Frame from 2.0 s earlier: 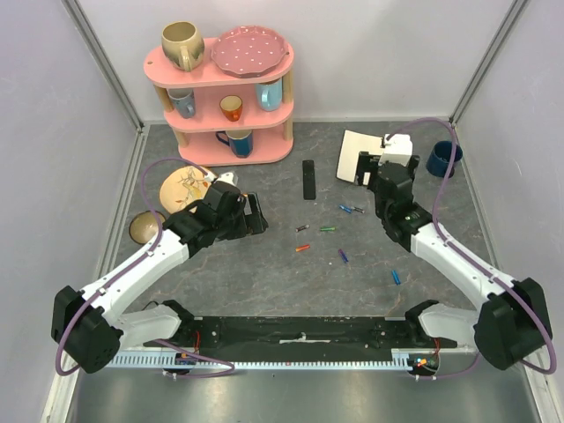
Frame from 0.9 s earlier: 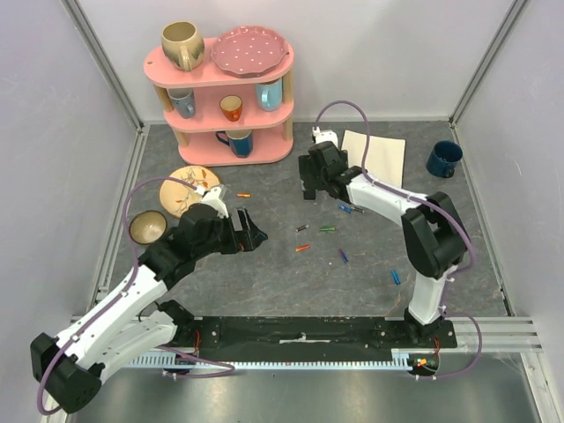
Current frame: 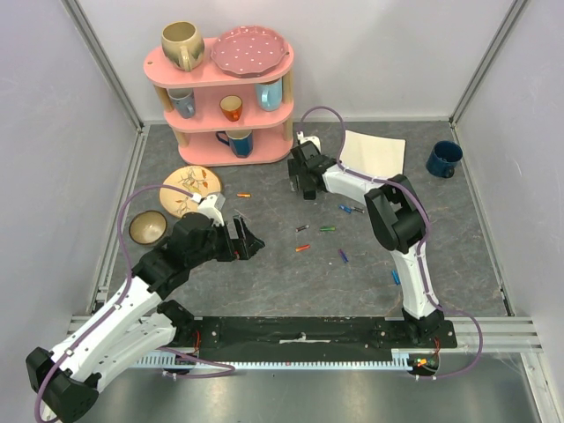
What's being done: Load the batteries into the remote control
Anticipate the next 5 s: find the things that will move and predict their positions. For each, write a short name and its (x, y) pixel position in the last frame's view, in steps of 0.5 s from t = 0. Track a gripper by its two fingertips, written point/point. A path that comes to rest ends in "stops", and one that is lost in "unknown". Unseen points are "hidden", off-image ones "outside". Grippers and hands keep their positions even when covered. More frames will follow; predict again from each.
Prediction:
black remote control: (308, 180) (308, 180) (312, 180) (312, 182) (295, 216) (281, 247) (279, 256) stops
black battery cover: (309, 191) (309, 191) (313, 191) (313, 194) (299, 229) (286, 261) (283, 270) (281, 274) stops
robot's left gripper: (239, 244)/(263, 243) (239, 244)/(262, 243) (238, 246)/(261, 245) (236, 245)/(259, 244) (216, 239)/(240, 233) (203, 244)/(224, 234) (207, 248)/(227, 238) (225, 251)/(248, 243) (260, 250)/(286, 242) (262, 251)/(287, 245) (263, 252)/(283, 247)
robot's right gripper: (300, 186)/(322, 183) (302, 186)/(320, 184) (307, 185)/(320, 184) (314, 192)/(324, 191) (283, 221)/(294, 217) (276, 258)/(288, 255) (270, 266)/(288, 264) (287, 256)/(312, 252) (320, 253)/(346, 247) stops

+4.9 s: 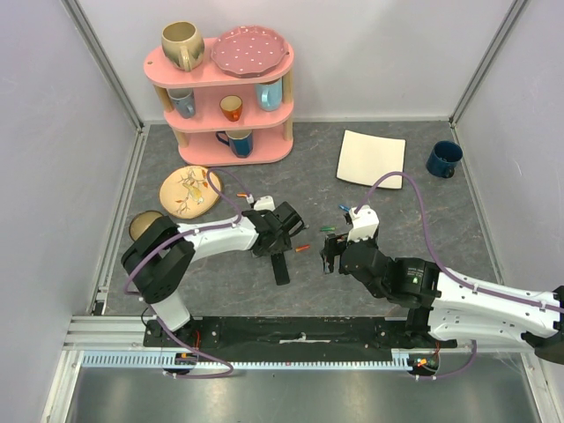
black remote control: (279, 260) (276, 262) (272, 241) (270, 231) (270, 233) (269, 234) (269, 235) (269, 236) (272, 235) (282, 230) (306, 229)
black battery cover: (281, 274) (278, 275) (275, 256) (274, 249) (273, 252) (273, 253) (272, 254) (272, 255) (276, 254) (288, 250) hidden
robot's left gripper: (262, 252)/(283, 247) (268, 251)/(279, 248) (265, 226)/(274, 223) (266, 216)/(270, 216) (268, 216)/(268, 219) (268, 217)/(267, 220) (268, 217)/(267, 220) (268, 217)/(266, 221) (268, 218)/(267, 222) (261, 207)/(263, 210) (261, 216)/(274, 217)
robot's right gripper: (322, 250)/(348, 243) (322, 252)/(348, 245) (321, 245)/(349, 237) (297, 239)/(316, 231) (285, 252)/(292, 241) (277, 255)/(282, 245) (270, 256)/(274, 246) (267, 255)/(269, 249) (267, 257)/(268, 252) (281, 253)/(286, 246) (308, 243)/(318, 236)

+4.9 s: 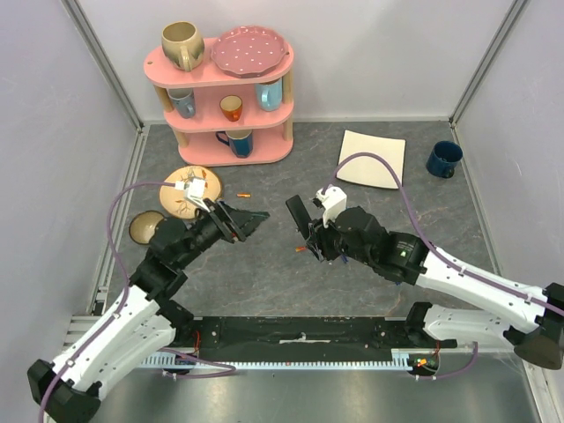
black remote control: (306, 228) (305, 231) (302, 232) (301, 232) (301, 233) (299, 230) (282, 229) (268, 227) (263, 226) stops
black battery cover: hidden hidden hidden hidden hidden (307, 246) (292, 245) (281, 240) (276, 239) stops
robot's left gripper: (255, 212)/(268, 213) (281, 225)/(296, 226) (294, 224)/(307, 225) (299, 224)/(309, 225) (304, 223)/(308, 224) (304, 221)/(306, 221) (289, 217)/(291, 217) (272, 220)/(273, 220) (262, 216)/(264, 217) stops
robot's right gripper: (306, 242)/(317, 235) (307, 244)/(318, 237) (303, 246)/(314, 239) (301, 247)/(312, 240) (301, 247)/(312, 240) (297, 250)/(318, 236) (316, 243)/(341, 231) (297, 247)/(318, 242) (285, 245)/(299, 244) (276, 240)/(287, 239) (273, 237)/(282, 237)

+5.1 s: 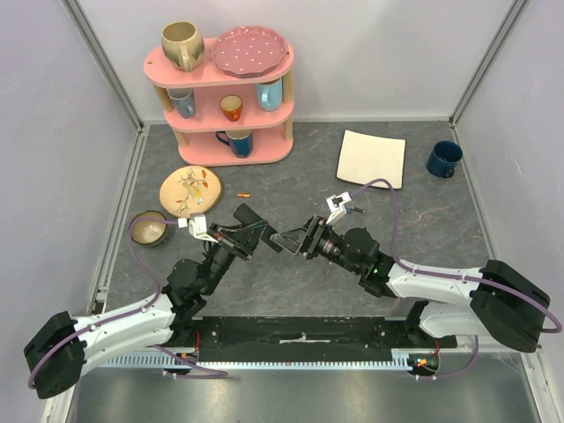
black remote control: (259, 227) (258, 227) (258, 227) (258, 227) (258, 227) (258, 228) (261, 230) (274, 235) (283, 238) stops
black battery cover: (272, 241) (271, 241) (271, 241) (271, 241) (271, 241) (272, 241) (274, 243) (285, 250) (293, 254) (294, 259) (294, 259)
robot's left gripper: (264, 219)/(266, 220) (264, 219)/(265, 220) (263, 219)/(265, 220) (263, 219)/(264, 219) (262, 218)/(264, 219) (263, 219)/(265, 220) (264, 221)/(266, 222) (278, 227)/(280, 227) (288, 227)/(288, 227) stops
robot's right gripper: (272, 236)/(281, 237) (270, 237)/(278, 238) (270, 237)/(276, 238) (270, 237)/(275, 238) (271, 237)/(275, 238) (270, 238)/(279, 239) (276, 238)/(292, 235) (303, 242)/(328, 229) (298, 259)/(323, 242) (290, 260)/(313, 243) (290, 261)/(310, 246)

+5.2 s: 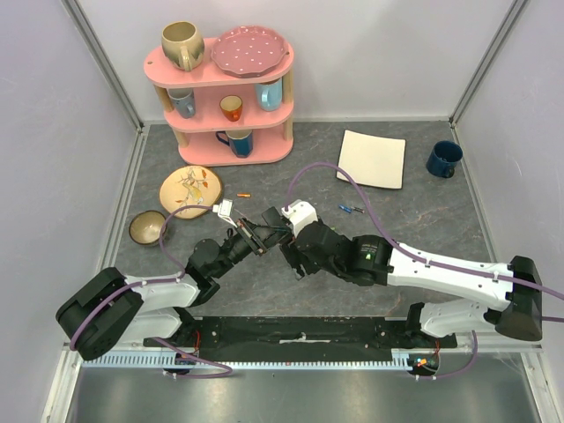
black remote control: (285, 241) (285, 241) (285, 241) (285, 239) (272, 242) (259, 245) (258, 252) (258, 259) (257, 258) (256, 255) (254, 253)
black battery cover: (294, 259) (294, 259) (294, 259) (298, 258) hidden hidden hidden (376, 226) hidden hidden hidden
robot's left gripper: (289, 229)/(290, 228) (290, 229)/(290, 229) (289, 229)/(290, 229) (288, 227)/(289, 226) (278, 222)/(279, 221) (264, 237)/(264, 237) (262, 248)/(263, 248) (263, 254)/(264, 253) (263, 251)/(264, 251) (264, 250)/(264, 250) (261, 246)/(261, 246)
robot's right gripper: (289, 261)/(308, 246) (290, 259)/(304, 248) (291, 258)/(302, 250) (292, 257)/(302, 248) (304, 250)/(315, 242) (367, 226)/(378, 225) (372, 229)/(383, 229) (366, 223)/(390, 225) (336, 220)/(361, 214) (327, 223)/(352, 217) (326, 229)/(353, 225)

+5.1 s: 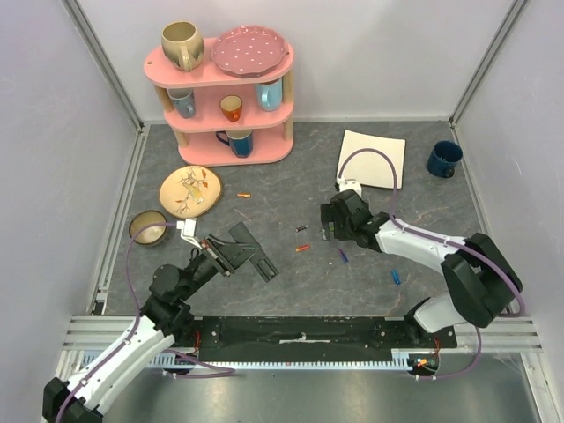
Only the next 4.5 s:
robot's right gripper: (326, 231)/(352, 228) (319, 230)/(343, 227) (320, 229)/(341, 227) (321, 228)/(337, 226) (323, 228)/(335, 227) (322, 224)/(334, 225) (327, 217)/(337, 224) (326, 218)/(335, 226) (321, 216)/(339, 230) (323, 221)/(343, 215)

